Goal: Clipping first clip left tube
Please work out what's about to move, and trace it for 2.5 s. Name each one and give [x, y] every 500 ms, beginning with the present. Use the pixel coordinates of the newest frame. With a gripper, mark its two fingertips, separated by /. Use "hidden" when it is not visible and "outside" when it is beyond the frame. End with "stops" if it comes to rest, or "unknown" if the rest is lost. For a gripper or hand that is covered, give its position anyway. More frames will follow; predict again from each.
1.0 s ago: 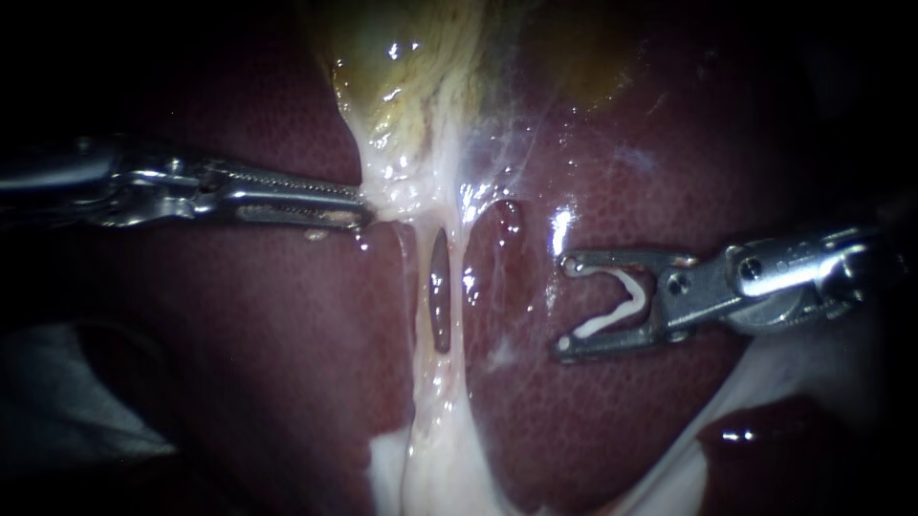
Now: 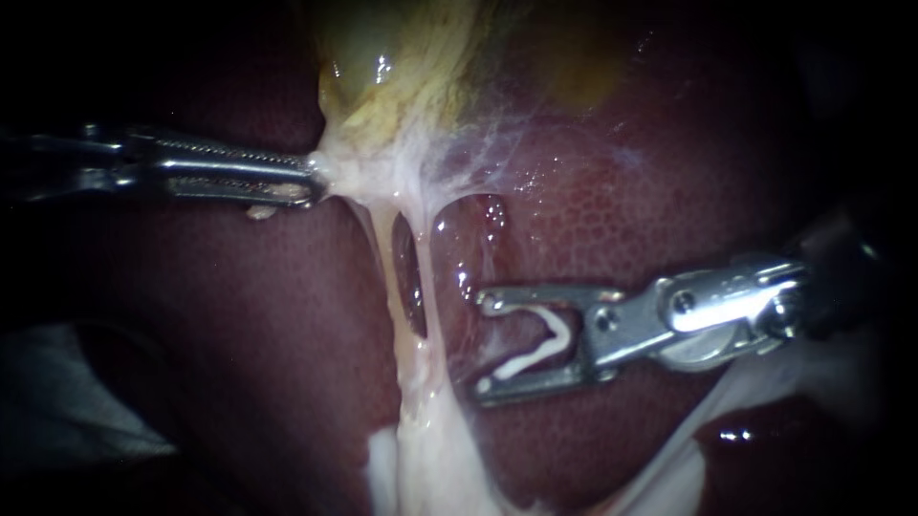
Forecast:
white surgical clip: [534, 343] [469, 348] [458, 341] [429, 341] [415, 362] [400, 383]
right gripper: [479, 300]/[475, 393] [423, 308]/[410, 394] [413, 305]/[405, 387] [378, 313]/[381, 388] [359, 350]/[363, 400] [341, 387]/[345, 412]

